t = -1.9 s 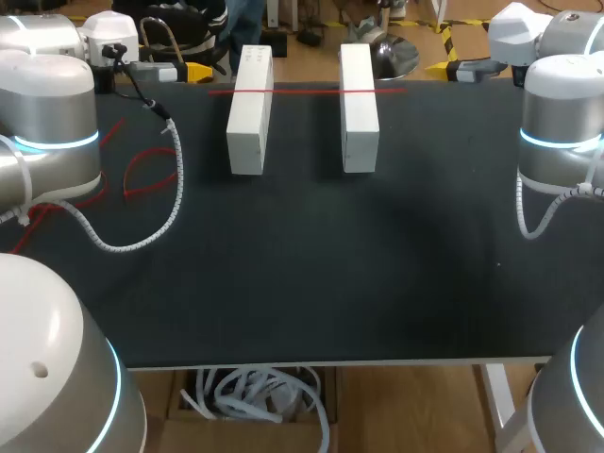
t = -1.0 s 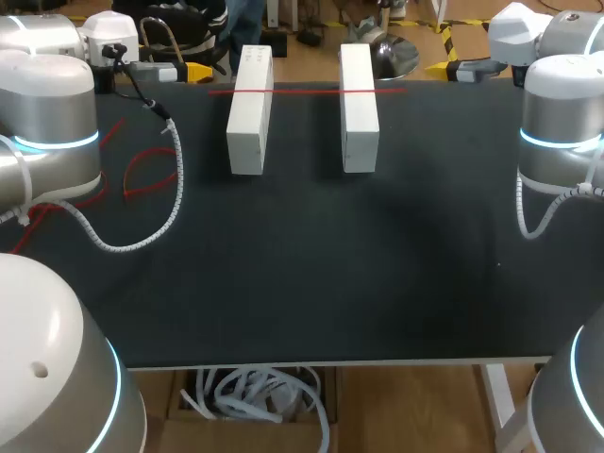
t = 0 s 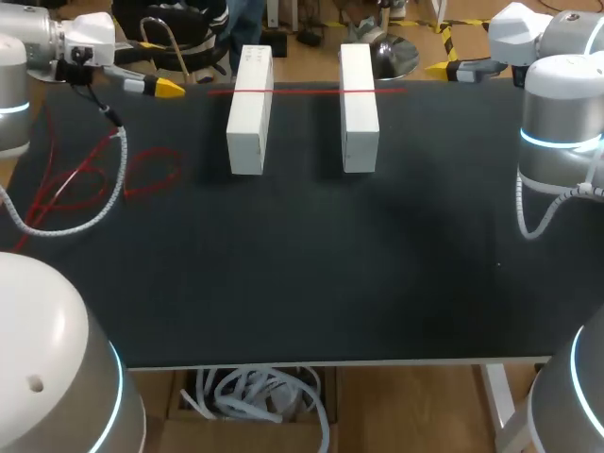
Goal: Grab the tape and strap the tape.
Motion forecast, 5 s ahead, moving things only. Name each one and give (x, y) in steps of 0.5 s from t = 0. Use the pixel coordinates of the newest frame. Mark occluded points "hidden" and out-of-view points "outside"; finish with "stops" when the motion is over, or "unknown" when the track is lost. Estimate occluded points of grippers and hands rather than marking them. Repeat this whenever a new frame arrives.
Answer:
robot's left gripper: (173, 68) (186, 69) (195, 69) (208, 79) (213, 84) (209, 90) (209, 90) (210, 90) (209, 90) (209, 91) (212, 80)

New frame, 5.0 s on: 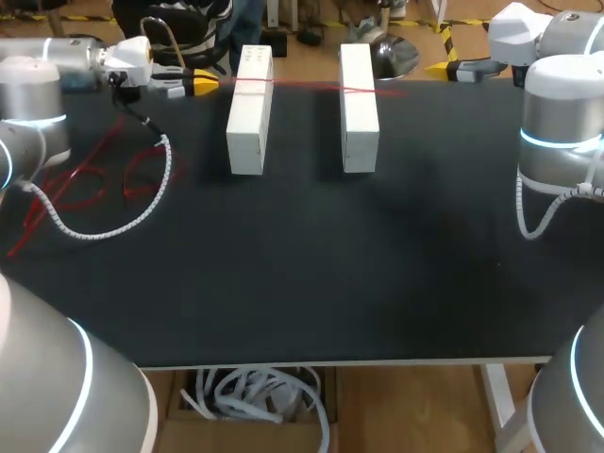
red zip tie: (311, 85) (325, 74) (344, 48) (355, 40) (366, 33) (382, 23) (399, 16) (401, 17) stops
robot's left gripper: (212, 80) (231, 54) (257, 25) (271, 20) (273, 20) (294, 16) (303, 15) (305, 14) stops

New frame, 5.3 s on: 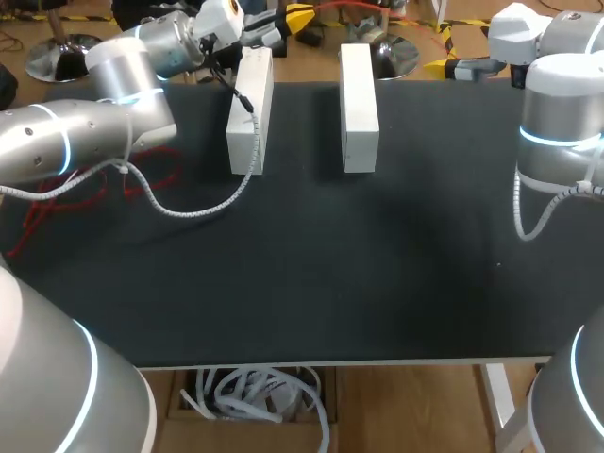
robot's right gripper: (456, 49) (464, 67) (474, 61) (478, 53) (484, 37) (477, 38) (470, 38) (470, 33) (475, 35) (476, 38) (478, 41)

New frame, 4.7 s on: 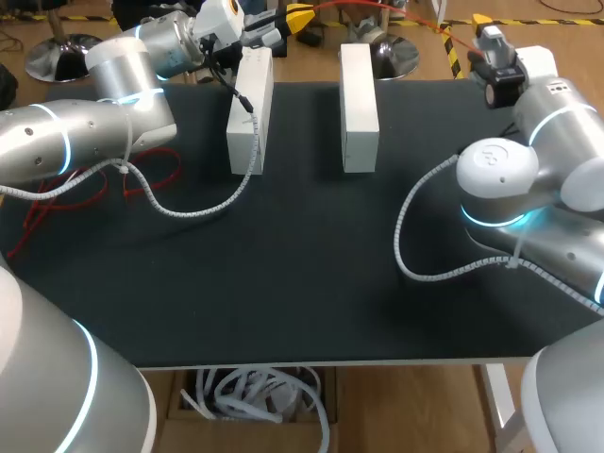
robot's left gripper: (307, 11) (307, 11) (307, 11) (307, 11) (307, 11) (307, 11) (307, 11) (308, 14) (317, 16) (324, 8) (325, 12)

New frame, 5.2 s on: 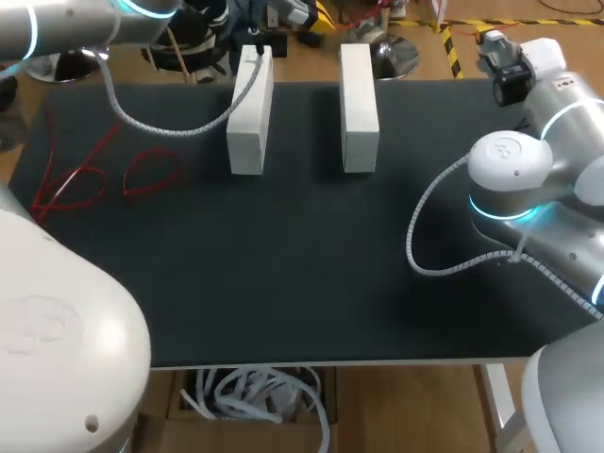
red zip tie: (407, 4) (409, 9) (411, 12) (414, 12) (421, 12) (429, 11) (438, 52) (440, 50) (440, 54) stops
robot's left gripper: (329, 22) (343, 16) (355, 10) (359, 7) stops
robot's right gripper: (481, 34) (481, 34) (481, 35) (482, 35) (482, 35) (499, 35) (511, 18) (512, 0) (492, 0) (477, 3) (474, 3)

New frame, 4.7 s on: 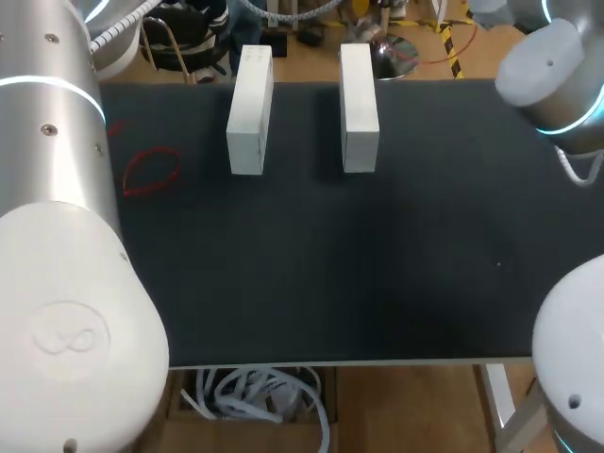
red zip tie: (438, 61) (439, 56) (431, 56) (423, 56) hidden hidden hidden hidden hidden hidden hidden
robot's right gripper: (470, 5) (475, 3) outside (453, 6) (440, 5) (428, 8) (414, 10) (412, 6) (406, 9) (403, 7) (400, 8)

